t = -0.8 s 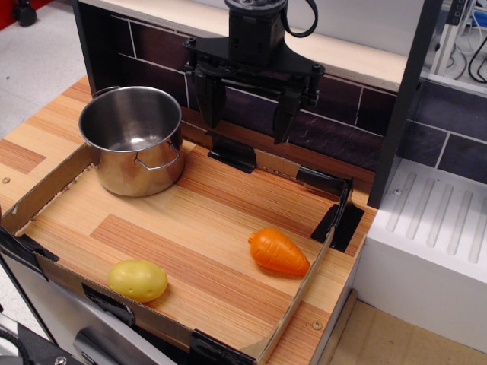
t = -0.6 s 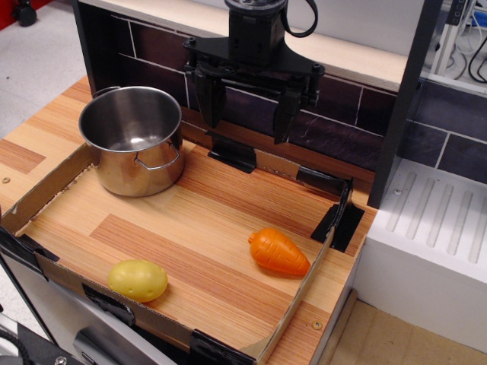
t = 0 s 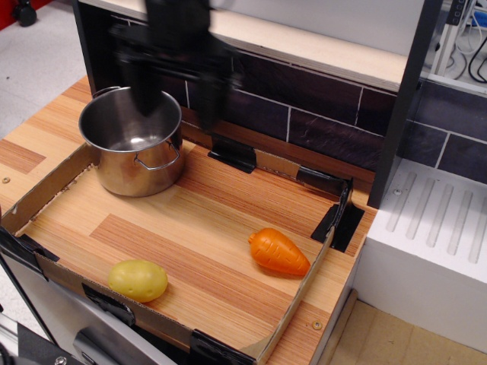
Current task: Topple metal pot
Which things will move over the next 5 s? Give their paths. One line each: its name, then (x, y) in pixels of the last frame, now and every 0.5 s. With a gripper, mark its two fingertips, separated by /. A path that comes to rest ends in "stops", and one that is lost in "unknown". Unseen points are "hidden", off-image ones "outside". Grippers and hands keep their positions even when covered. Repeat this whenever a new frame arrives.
metal pot: (134, 141) (134, 141) (134, 141) (134, 141) (137, 143) (139, 145) (131, 147) (123, 143) (116, 139) (129, 138) (137, 138)
black robot gripper: (145, 115)/(208, 130) (80, 75)/(131, 88) (54, 68)/(103, 81) (68, 101)/(115, 114) (78, 117)/(114, 127) (83, 126)/(105, 133) (80, 121)/(89, 125) (79, 113)/(88, 117) (78, 104)/(87, 109) (106, 102)/(114, 108) (111, 96)/(135, 116)

